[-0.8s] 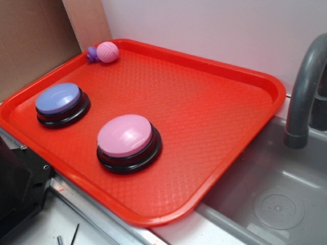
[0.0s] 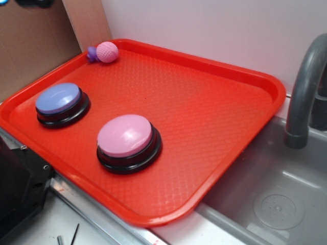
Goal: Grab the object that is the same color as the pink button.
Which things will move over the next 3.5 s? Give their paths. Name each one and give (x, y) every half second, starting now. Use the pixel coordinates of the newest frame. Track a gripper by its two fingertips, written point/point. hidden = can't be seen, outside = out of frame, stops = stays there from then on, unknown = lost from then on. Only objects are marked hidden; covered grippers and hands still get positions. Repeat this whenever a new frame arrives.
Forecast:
pink dimpled ball: (107, 52) (107, 52) (107, 52) (107, 52) (107, 52) (108, 51) (114, 46) (120, 41)
robot's right gripper: (11, 6)/(49, 6) (62, 33)/(108, 23) (97, 49)/(130, 31) (102, 50)/(127, 33) (97, 59)/(119, 44) (96, 60)/(112, 49) (101, 59)/(114, 52) (118, 48)/(136, 43)

